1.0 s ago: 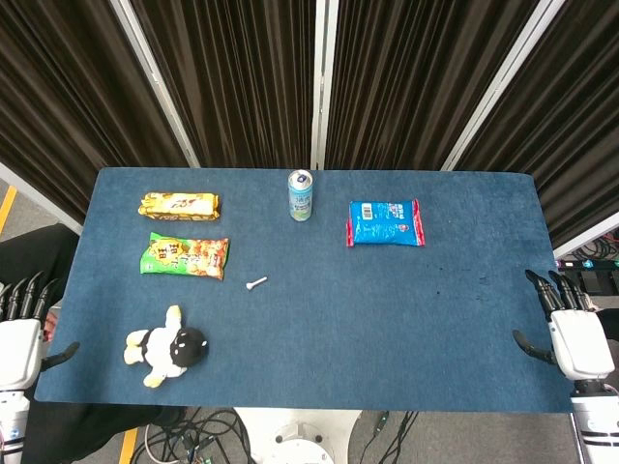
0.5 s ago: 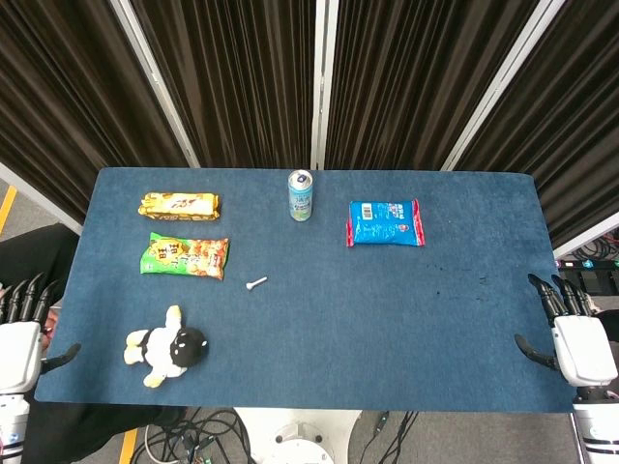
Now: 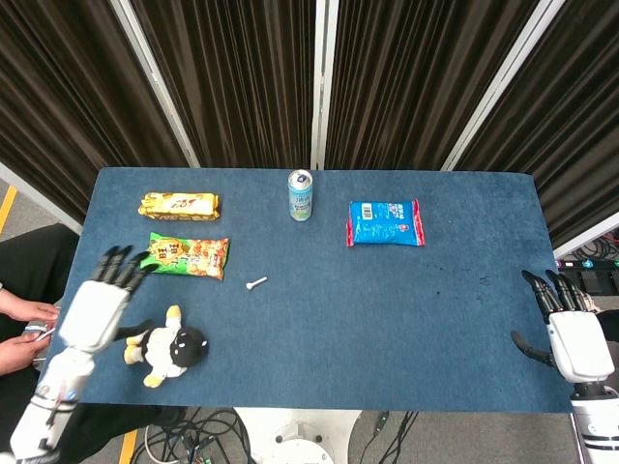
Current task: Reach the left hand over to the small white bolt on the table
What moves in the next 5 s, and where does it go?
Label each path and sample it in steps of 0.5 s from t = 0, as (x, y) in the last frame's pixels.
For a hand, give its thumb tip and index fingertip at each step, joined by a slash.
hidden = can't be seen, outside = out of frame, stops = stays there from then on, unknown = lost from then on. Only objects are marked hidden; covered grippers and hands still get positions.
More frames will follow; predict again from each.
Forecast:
left robot hand: (152, 322)/(158, 265) (234, 295)/(251, 265) (252, 303)/(259, 272) (272, 303)/(263, 280) (273, 304)/(269, 281) (263, 296)/(270, 272) (263, 295)/(269, 276) (268, 296)/(273, 280) (267, 292)/(269, 281) (264, 290)/(266, 281) (251, 292)/(263, 261)
right robot hand: (513, 332)/(522, 271) (515, 331)/(525, 271) (517, 332)/(528, 271) (519, 333)/(531, 272) (521, 334)/(533, 273) stops
human hand on the left: (54, 318)/(60, 310) (48, 334)/(55, 329) (50, 334)/(56, 328) (45, 315)/(55, 312) (36, 287)/(51, 292) outside outside outside outside outside outside

